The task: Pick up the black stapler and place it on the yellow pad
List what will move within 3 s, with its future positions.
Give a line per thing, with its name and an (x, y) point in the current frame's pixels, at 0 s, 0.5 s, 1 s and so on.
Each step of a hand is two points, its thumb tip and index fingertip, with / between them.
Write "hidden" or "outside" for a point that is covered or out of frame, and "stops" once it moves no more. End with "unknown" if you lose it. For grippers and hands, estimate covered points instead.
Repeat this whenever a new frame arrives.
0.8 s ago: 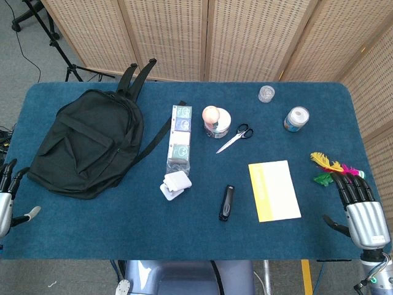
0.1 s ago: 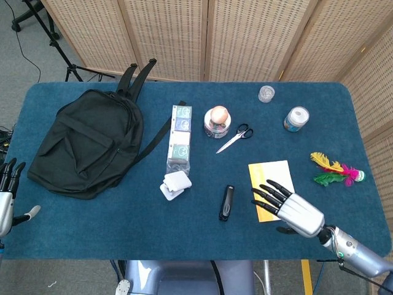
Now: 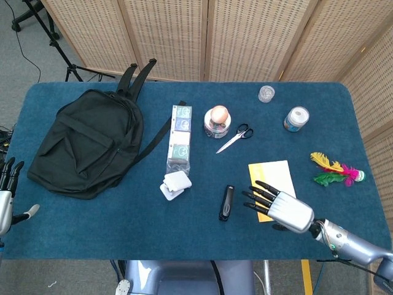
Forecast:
black stapler: (227, 203) (227, 203) (227, 203) (225, 203) (251, 191) (264, 187) (267, 190)
right robot hand: (273, 226)/(244, 204) (243, 212)/(222, 203) (229, 209)/(214, 202) (225, 209)/(213, 205) (252, 199)/(242, 193) (264, 196)/(255, 188) (267, 198)/(252, 184)

